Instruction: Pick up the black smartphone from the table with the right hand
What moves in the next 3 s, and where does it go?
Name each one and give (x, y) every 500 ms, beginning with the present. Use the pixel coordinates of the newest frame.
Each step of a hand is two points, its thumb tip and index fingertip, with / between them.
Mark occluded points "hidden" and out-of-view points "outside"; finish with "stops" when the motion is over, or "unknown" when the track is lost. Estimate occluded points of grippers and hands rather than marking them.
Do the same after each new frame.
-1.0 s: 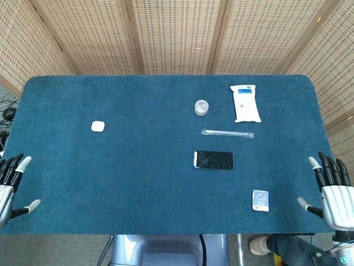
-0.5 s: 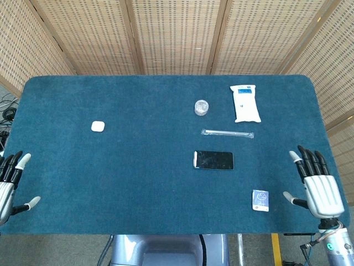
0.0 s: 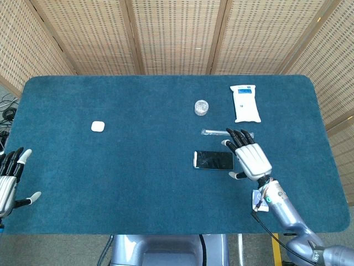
black smartphone: (213, 160) (213, 160) (213, 160) (213, 160) (208, 159) (204, 156) (209, 152)
right robot hand: (230, 173)/(223, 142) (207, 175)/(205, 146) (203, 171)/(202, 146) (201, 170)/(199, 146) (196, 169)/(195, 146) (194, 166)/(195, 144) (204, 164)/(205, 141)

